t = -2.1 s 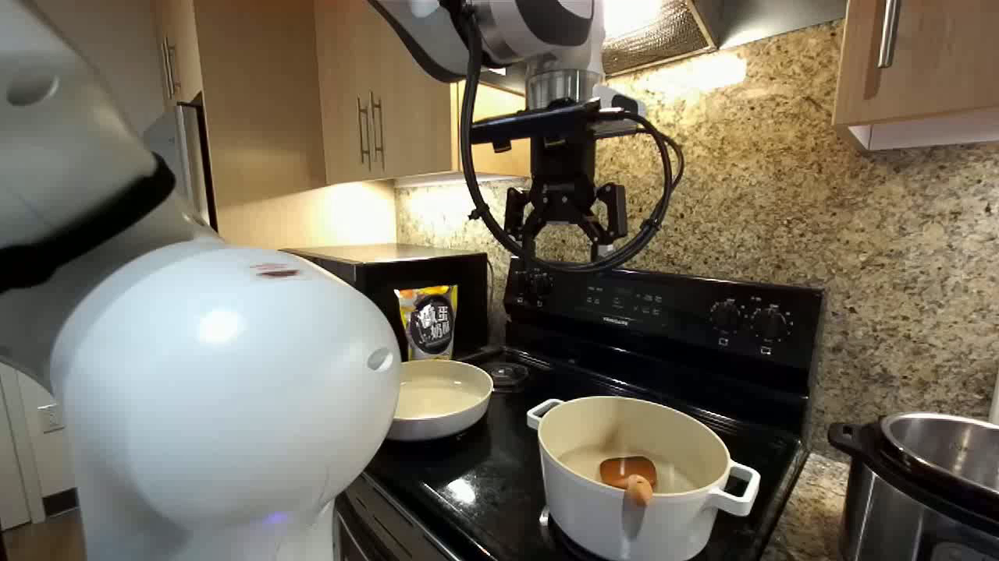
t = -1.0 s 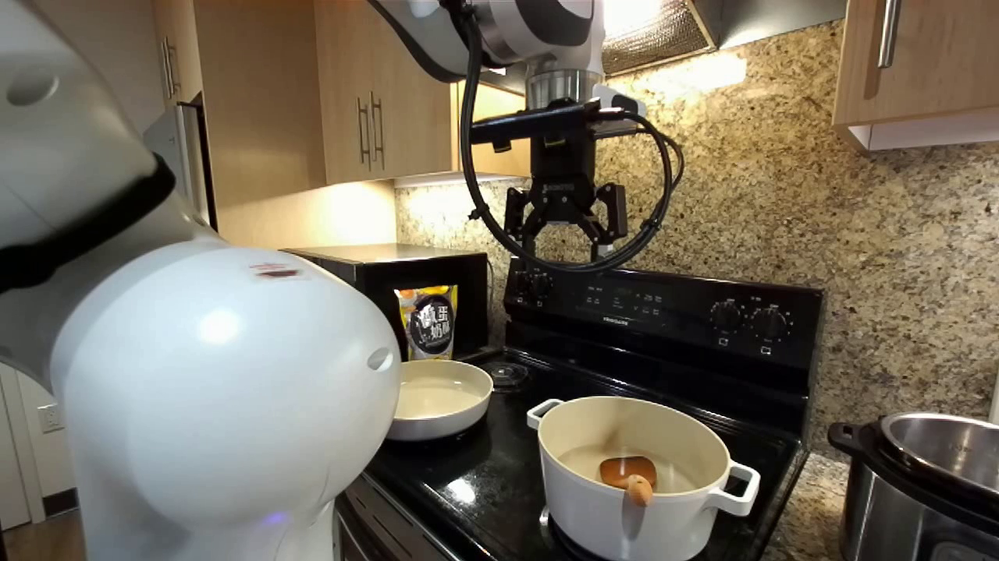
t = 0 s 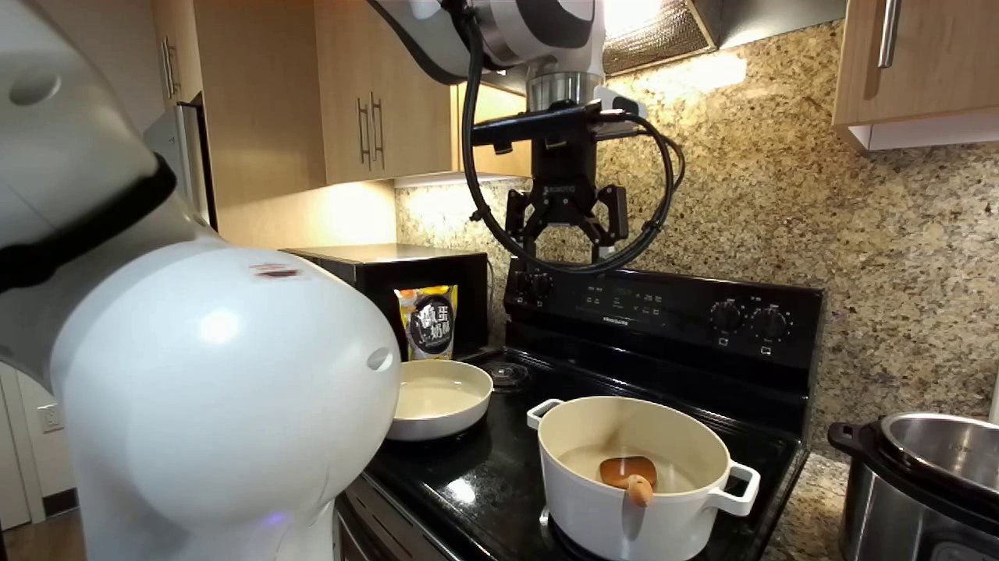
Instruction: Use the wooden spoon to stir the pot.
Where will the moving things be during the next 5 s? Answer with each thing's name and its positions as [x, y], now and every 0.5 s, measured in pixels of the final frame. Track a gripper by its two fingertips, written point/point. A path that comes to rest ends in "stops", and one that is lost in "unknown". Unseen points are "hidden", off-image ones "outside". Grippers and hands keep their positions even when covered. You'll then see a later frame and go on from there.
wooden spoon: [631, 478] [631, 478] [631, 478] [631, 478] [631, 478] [631, 478] [631, 478] [634, 478] [635, 477] [639, 469] [659, 469]
gripper: [597, 279]/[534, 274] [620, 328]/[552, 319] [634, 353]/[561, 341] [650, 392]/[571, 380] [671, 444]/[588, 432] [691, 476]/[602, 463] [690, 497]/[609, 483] [668, 508]/[632, 501] [661, 502]/[636, 498] [666, 479]/[641, 477] [689, 461]/[661, 461]

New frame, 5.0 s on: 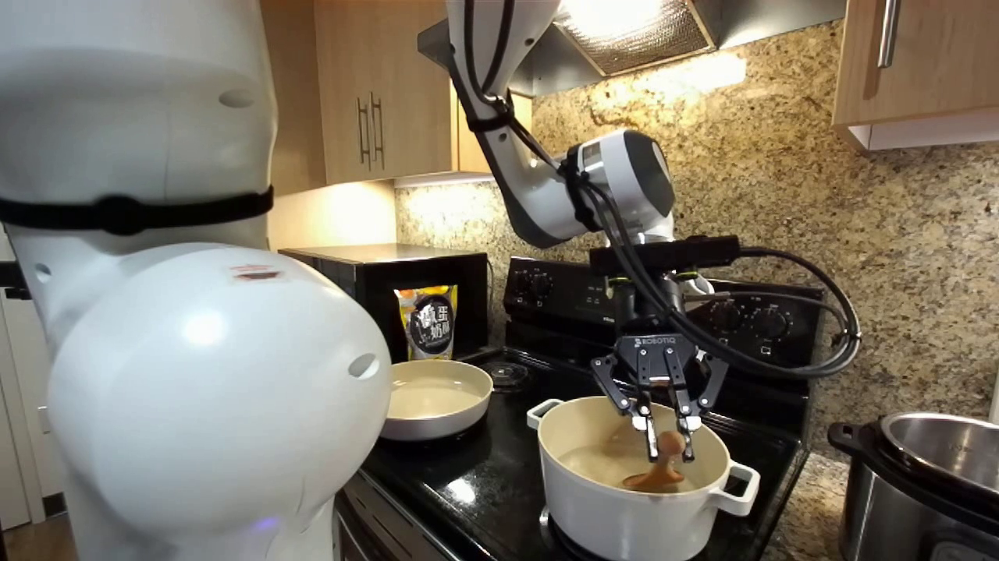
wooden spoon: [659, 469] [651, 465] [632, 451] [645, 447] [650, 456] [642, 461] [627, 457] [631, 454] [642, 458] [632, 457] [609, 451]
gripper: [689, 461]/[661, 461] [683, 451]/[653, 451] [659, 433]/[633, 434] [678, 424]/[652, 425] [683, 436]/[656, 436] [671, 447]/[644, 447] [654, 442]/[628, 441] [661, 433]/[636, 433] [670, 439]/[644, 439] [661, 441]/[634, 440] [627, 434]/[602, 432]

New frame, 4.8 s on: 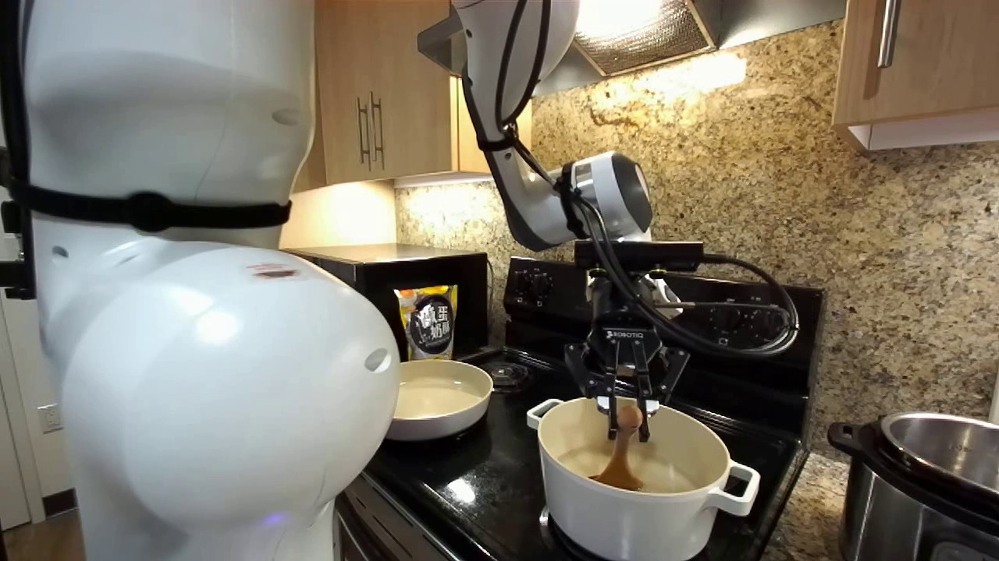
wooden spoon: [620, 455] [592, 445] [594, 448] [599, 452] [604, 457] [617, 454] [630, 452] [622, 450] [610, 448] [599, 446] [609, 443]
gripper: [645, 438]/[620, 436] [612, 429]/[588, 426] [618, 428]/[594, 425] [626, 438]/[602, 435] [623, 448]/[598, 444] [634, 440]/[610, 438] [653, 440]/[629, 438] [660, 458]/[635, 455] [634, 454]/[610, 451] [618, 434]/[595, 431] [628, 430]/[604, 427]

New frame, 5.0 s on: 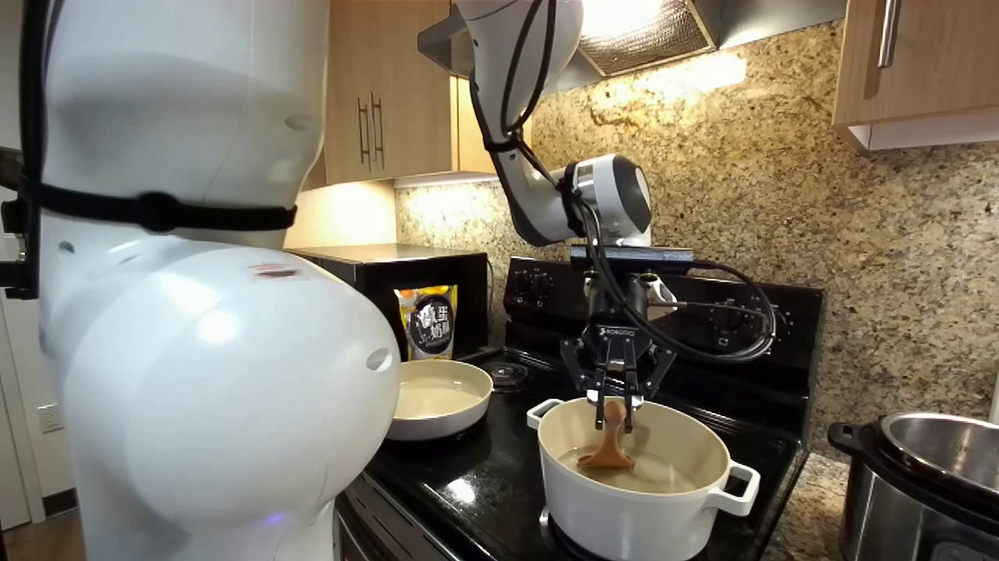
wooden spoon: [609, 443] [619, 449] [613, 449] [602, 442] [613, 436] [633, 432] [641, 431] [621, 431] [618, 433] stops
gripper: [628, 430]/[604, 427] [640, 437]/[615, 434] [629, 437]/[605, 434] [611, 431]/[589, 427] [628, 415]/[605, 414] [656, 405]/[633, 405] [670, 400]/[646, 400] [629, 406]/[606, 403] [627, 408]/[605, 405] [643, 417]/[619, 413] [630, 421]/[607, 416]

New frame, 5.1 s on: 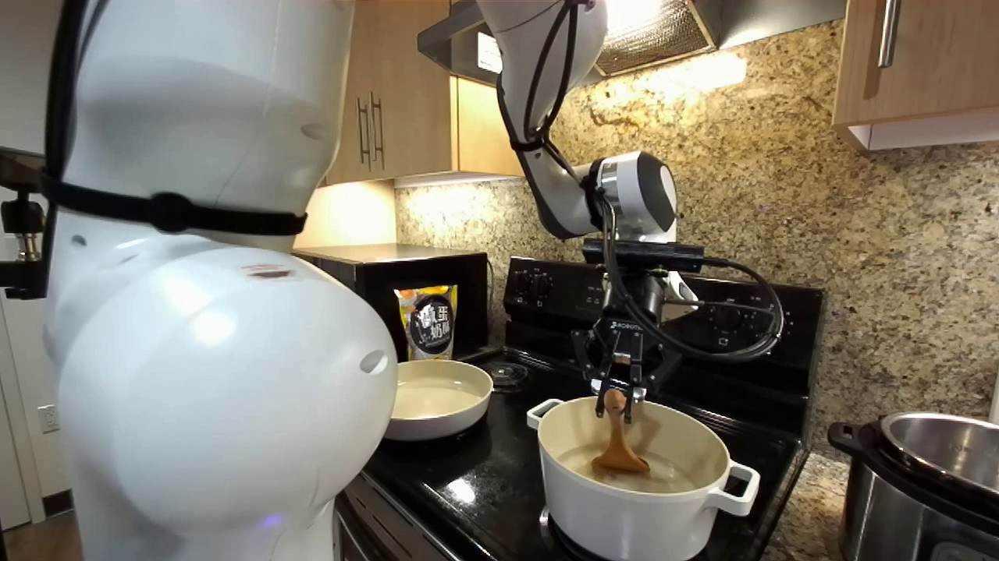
wooden spoon: [618, 439] [619, 439] [634, 448] [637, 452] [628, 450] [624, 451] [626, 455] [613, 447] [628, 447] [651, 457] [646, 457]
gripper: [628, 420]/[605, 416] [619, 418]/[597, 413] [639, 428]/[616, 422] [632, 437]/[609, 431] [614, 433]/[592, 427] [632, 435]/[608, 430] [631, 440]/[607, 434] [608, 432]/[586, 427] [628, 429]/[605, 425] [648, 439]/[624, 434] [642, 439]/[618, 434]

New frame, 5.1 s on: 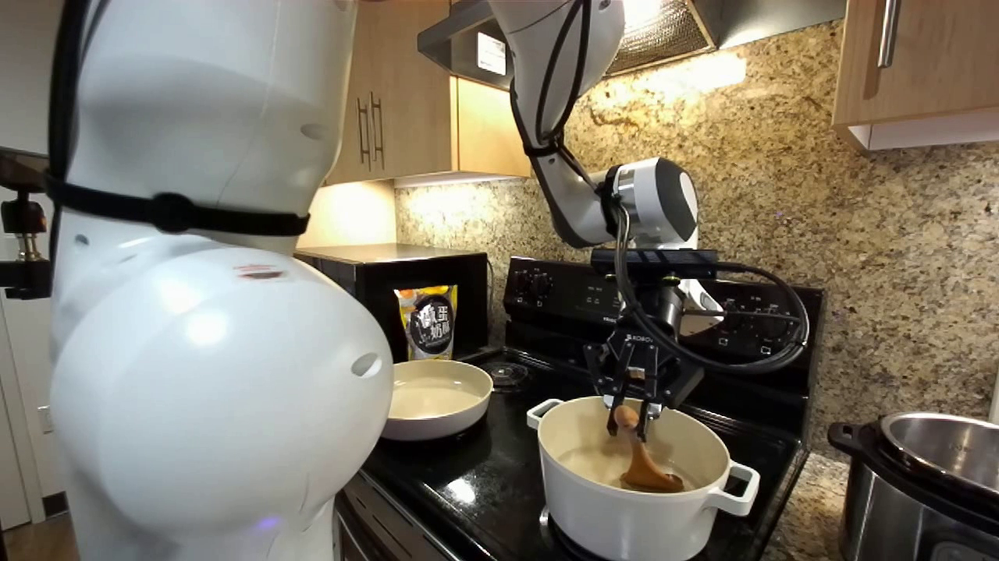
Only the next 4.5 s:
wooden spoon: [645, 457] [643, 455] [637, 447] [638, 439] [638, 441] [631, 442] [620, 430] [633, 432] [637, 445] [615, 437]
gripper: [642, 438]/[618, 434] [641, 436]/[617, 432] [635, 428]/[612, 424] [638, 413]/[615, 409] [642, 417]/[620, 413] [627, 422]/[605, 418] [615, 404]/[594, 400] [632, 404]/[610, 400] [637, 419]/[614, 414] [612, 411]/[591, 406]

